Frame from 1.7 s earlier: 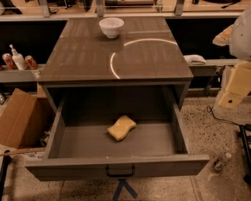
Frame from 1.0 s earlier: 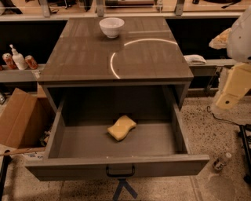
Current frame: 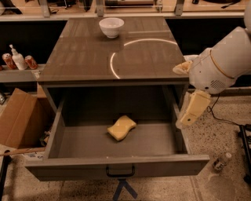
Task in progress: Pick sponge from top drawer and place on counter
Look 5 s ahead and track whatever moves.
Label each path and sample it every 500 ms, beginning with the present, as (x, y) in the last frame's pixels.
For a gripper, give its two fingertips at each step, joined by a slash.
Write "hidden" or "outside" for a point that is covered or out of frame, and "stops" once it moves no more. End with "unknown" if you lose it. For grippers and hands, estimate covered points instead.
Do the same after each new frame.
robot gripper: (173, 70)/(178, 127) (160, 86)/(165, 137) (153, 95)/(159, 142) (151, 98)/(156, 144) (145, 99)/(150, 143) (139, 100)/(144, 143) (133, 100)/(135, 142) (127, 100)/(128, 141) (122, 103)/(124, 142) (121, 108)/(123, 143) (120, 115)/(122, 142)

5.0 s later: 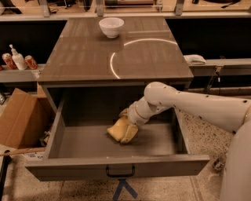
yellow sponge: (121, 128) (129, 123) (137, 118) (143, 115) (146, 103) (149, 77) (149, 63) (146, 56) (145, 51) (145, 47) (140, 57)
robot gripper: (120, 115)/(122, 142) (127, 110)/(131, 137) (135, 104)/(139, 132) (140, 100)/(145, 128) (143, 90)/(148, 117) (146, 64)/(151, 91) (148, 51)/(149, 77) (147, 45)/(145, 69) (148, 40)/(142, 64) (149, 35)/(140, 60) (156, 27)/(140, 65)

